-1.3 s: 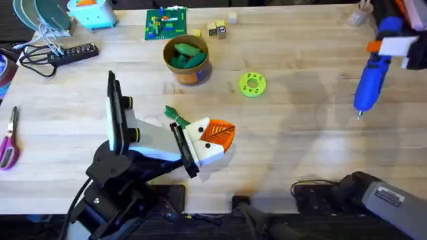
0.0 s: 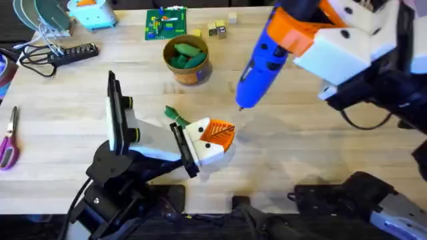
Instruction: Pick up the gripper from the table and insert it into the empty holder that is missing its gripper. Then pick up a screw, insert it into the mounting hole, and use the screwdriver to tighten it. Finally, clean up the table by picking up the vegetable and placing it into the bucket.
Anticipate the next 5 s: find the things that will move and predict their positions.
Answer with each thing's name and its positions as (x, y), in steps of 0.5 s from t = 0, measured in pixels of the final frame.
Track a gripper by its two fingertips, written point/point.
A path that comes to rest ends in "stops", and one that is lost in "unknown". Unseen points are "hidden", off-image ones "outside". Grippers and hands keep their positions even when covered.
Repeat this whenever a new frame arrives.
blue electric screwdriver: (276, 41) (232, 52) (202, 60) (195, 64) (196, 62) (197, 62) (198, 63) (218, 50) (238, 37) hidden hidden
right gripper: (269, 30)/(295, 9) (218, 41)/(238, 21) (185, 50)/(200, 29) (177, 53)/(193, 31) (178, 52)/(194, 29) (179, 53)/(195, 30) (180, 54)/(196, 30) (200, 43)/(216, 19) (232, 41)/(244, 19) (260, 63)/(265, 47) (266, 76)/(269, 42)

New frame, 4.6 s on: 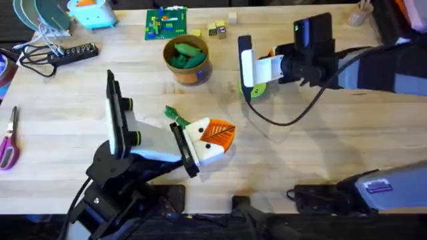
left gripper: (235, 126)/(236, 128) (234, 126)/(235, 128) (225, 111)/(246, 146) (204, 95)/(232, 121) (167, 87)/(205, 96) (174, 101)/(210, 108) (165, 119)/(201, 109) (162, 118)/(192, 100) (166, 88)/(185, 76) (170, 57)/(179, 52) (164, 62)/(190, 47)
right gripper: (266, 67)/(269, 53) (266, 78)/(269, 39) (271, 55)/(298, 9) (269, 49)/(302, 17) (263, 52)/(297, 22) (259, 54)/(294, 24) (260, 59)/(294, 29) (260, 63)/(294, 33) (261, 65)/(294, 34) stops

